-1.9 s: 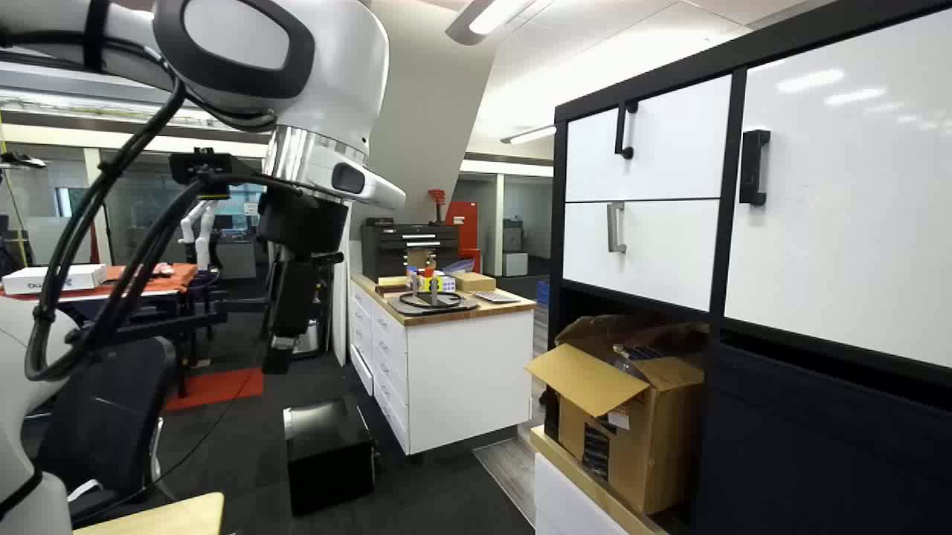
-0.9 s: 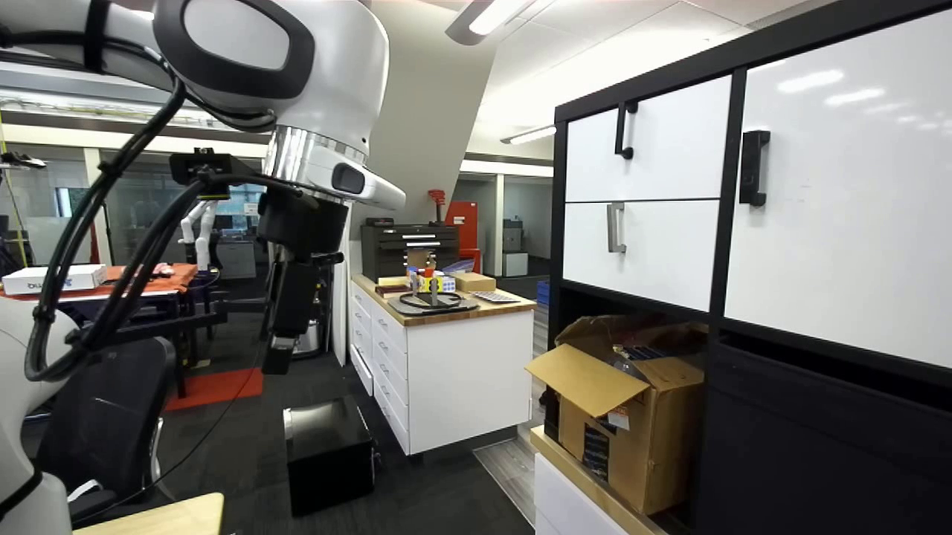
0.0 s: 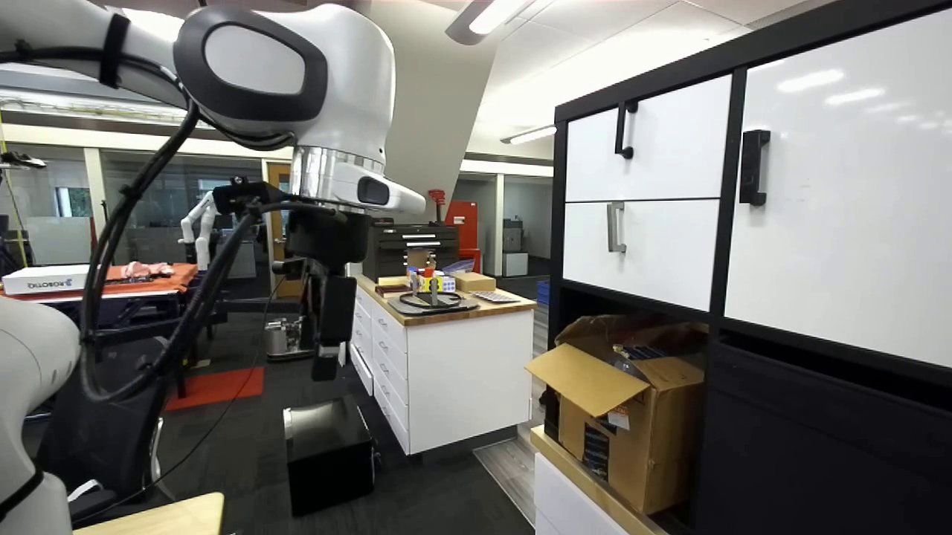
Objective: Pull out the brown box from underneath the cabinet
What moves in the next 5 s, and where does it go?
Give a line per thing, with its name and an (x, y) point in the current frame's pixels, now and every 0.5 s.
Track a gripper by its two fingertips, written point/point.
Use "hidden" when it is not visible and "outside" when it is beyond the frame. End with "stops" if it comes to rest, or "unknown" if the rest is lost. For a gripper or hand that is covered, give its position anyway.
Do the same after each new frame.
gripper: (324, 379)/(311, 351) (385, 394)/(357, 368) (441, 403)/(399, 382) (482, 396)/(435, 380) (495, 393)/(447, 380) (495, 393)/(447, 380) (497, 391)/(449, 379) (510, 385)/(463, 377) (543, 375)/(496, 374) (578, 361)/(532, 368) (602, 351)/(558, 364)

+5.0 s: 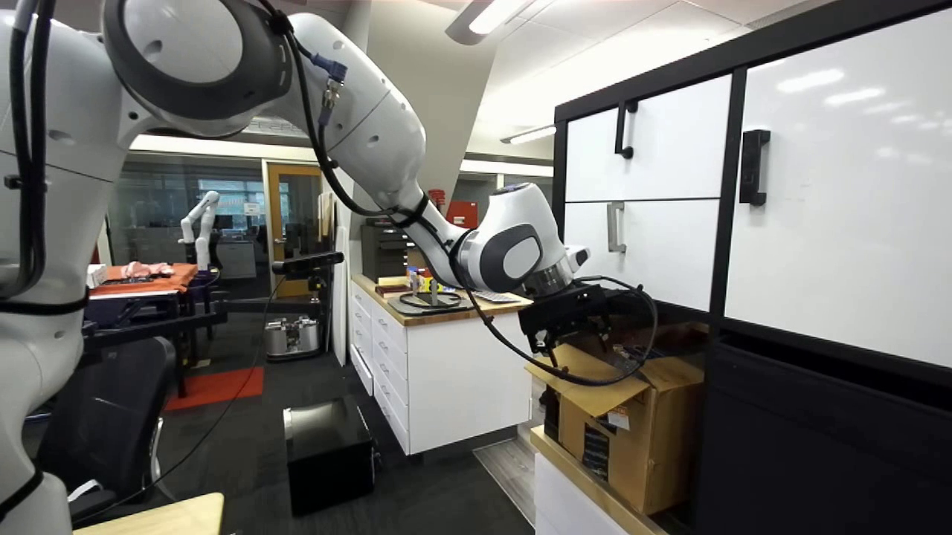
brown cardboard box: (628, 412) (628, 412) (628, 412) (629, 415) (628, 415) (626, 418) (614, 425) (603, 433) (592, 442) stops
gripper: (602, 351)/(558, 364) (612, 361)/(568, 375) (609, 371)/(577, 380) (600, 374)/(588, 378) (597, 376)/(587, 379) (588, 376)/(580, 379) (567, 380)/(558, 383) (547, 388)/(538, 391) (525, 398)/(516, 400) (529, 385)/(501, 393) (531, 357)/(482, 371)

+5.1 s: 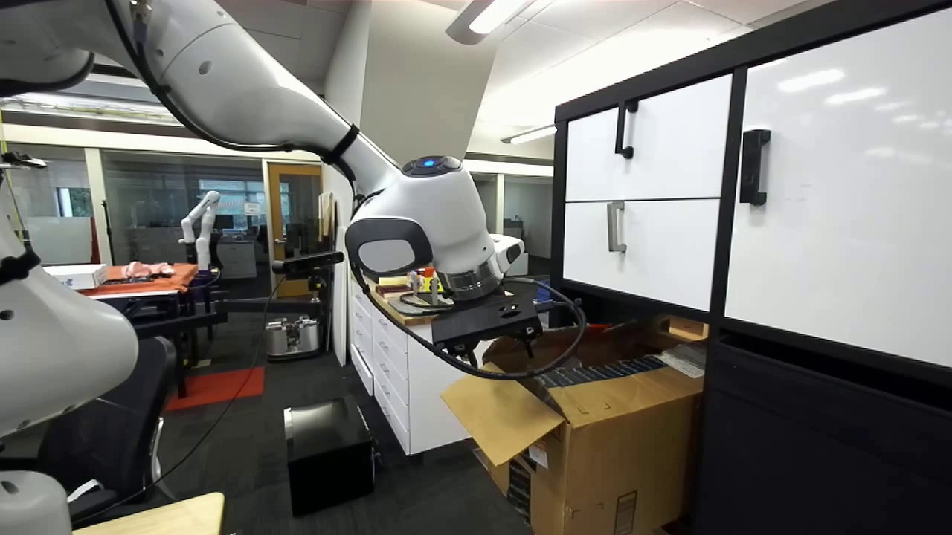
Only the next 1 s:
gripper: (529, 357)/(479, 369) (513, 355)/(463, 358) (514, 341)/(465, 338)

